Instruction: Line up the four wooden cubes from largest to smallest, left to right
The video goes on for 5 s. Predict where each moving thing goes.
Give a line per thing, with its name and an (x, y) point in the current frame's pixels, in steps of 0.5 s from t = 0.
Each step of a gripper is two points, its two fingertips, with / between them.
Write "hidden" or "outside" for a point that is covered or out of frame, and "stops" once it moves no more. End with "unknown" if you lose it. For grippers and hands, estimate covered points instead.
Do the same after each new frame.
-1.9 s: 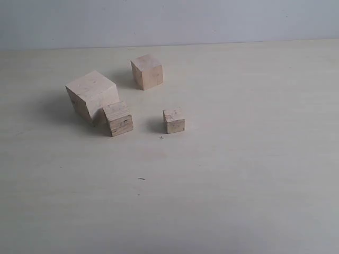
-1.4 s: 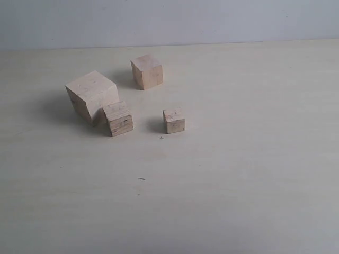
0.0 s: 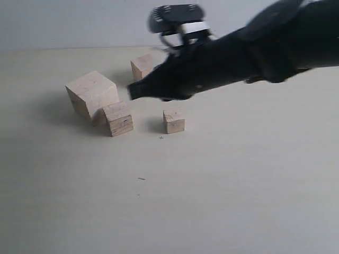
largest wooden cube: (93, 97) (93, 97) (93, 97) (93, 97) (78, 129) (63, 161) (62, 163) stops
second-largest wooden cube: (147, 71) (147, 71) (147, 71) (147, 71) (147, 71) (147, 71) (147, 71) (147, 71) (147, 71) (143, 90) (139, 113)
robot's right gripper: (144, 92)/(144, 92) (94, 62)/(120, 49) (82, 85)/(125, 64) (79, 106)/(117, 85) (55, 126)/(79, 97) (61, 177)/(76, 142) (60, 184)/(74, 147) (51, 136)/(77, 87) (126, 58)/(164, 41) (130, 68)/(166, 56) (136, 14)/(163, 4)

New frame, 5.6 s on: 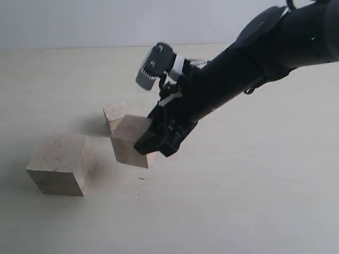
largest wooden cube: (61, 165) (59, 165) (57, 165) (54, 163) (51, 161) stops
second-largest wooden cube: (135, 141) (120, 152) (105, 164) (98, 166) (96, 162) (99, 158) (99, 158) (99, 158) (99, 158) (99, 158) (93, 158)
third-largest striped wooden cube: (118, 119) hidden hidden hidden hidden (118, 119) (118, 119) (116, 114) (103, 89) (122, 135) (124, 162)
robot's right gripper: (137, 148)/(148, 123) (110, 185)/(115, 155) (109, 183)/(111, 152) (105, 181)/(108, 150) (103, 177)/(108, 143) (87, 63)/(118, 32) (92, 102)/(125, 86) (97, 120)/(128, 103) (95, 97)/(117, 82) (148, 153)/(151, 126) (125, 176)/(125, 151)

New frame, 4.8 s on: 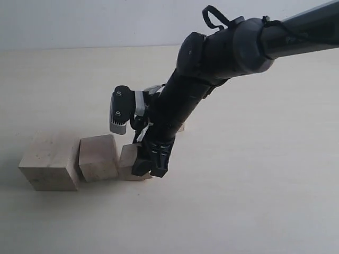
largest wooden cube: (51, 161) (39, 163) (39, 163) (36, 163) (33, 162) stops
second-largest wooden cube: (99, 158) (84, 161) (83, 160) (80, 159) (77, 159) stops
third-largest striped wooden cube: (134, 162) (116, 168) (113, 165) (111, 162) (109, 160) stops
smallest wooden cube: (174, 121) (174, 121) (174, 121) (174, 121) (174, 121) (174, 121) (178, 114) (170, 126) (150, 148) (132, 163) (132, 163)
robot's right gripper: (135, 175)/(136, 150) (118, 183)/(117, 158) (114, 178)/(118, 155) (108, 175)/(113, 151) (110, 179)/(116, 148) (126, 78)/(154, 44) (163, 124)/(189, 113) (167, 110)/(179, 95) (141, 178)/(146, 159) (132, 181)/(135, 161) (132, 181)/(134, 160)

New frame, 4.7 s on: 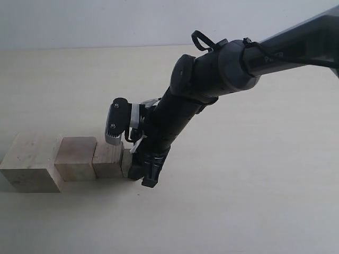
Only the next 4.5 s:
robot's right gripper: (132, 181)/(135, 161) (132, 180)/(134, 160) (132, 180)/(133, 159) (131, 180)/(133, 159) (131, 147)/(142, 104) (270, 50)/(272, 48) (332, 145)/(334, 143) outside outside outside

